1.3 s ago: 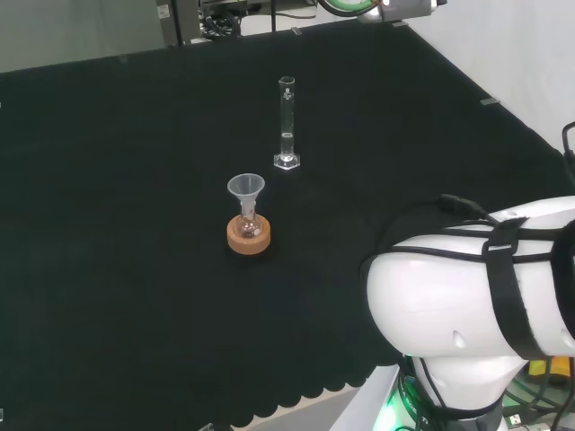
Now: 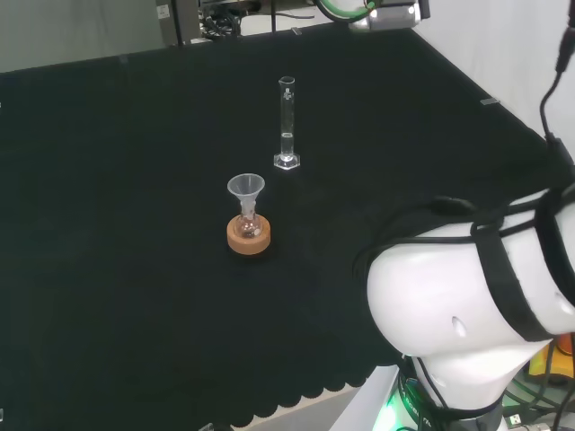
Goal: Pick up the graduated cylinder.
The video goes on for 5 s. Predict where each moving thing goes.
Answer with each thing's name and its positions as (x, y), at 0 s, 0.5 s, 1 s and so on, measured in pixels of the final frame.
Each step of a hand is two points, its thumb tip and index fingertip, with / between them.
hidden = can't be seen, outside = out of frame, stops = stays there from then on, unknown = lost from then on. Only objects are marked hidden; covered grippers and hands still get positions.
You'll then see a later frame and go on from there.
robot hand: outside outside (309, 42)/(317, 8) (327, 55)/(333, 17) (339, 50)/(345, 11) (313, 83)/(314, 46) (291, 115)/(285, 76) (291, 118)/(285, 77) (291, 121)/(284, 82) (286, 126)/(280, 87) (285, 128)/(279, 90)

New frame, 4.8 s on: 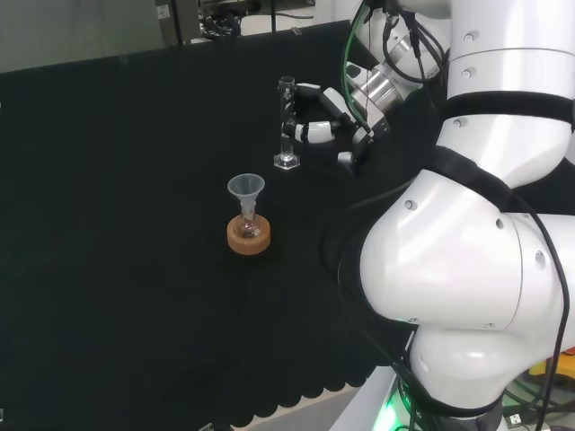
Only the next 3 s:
robot hand: (286, 128)/(279, 90) (285, 128)/(278, 91) (284, 129)/(277, 92) (281, 131)/(274, 97) (279, 132)/(272, 101) (280, 129)/(274, 104) (282, 124)/(278, 109)

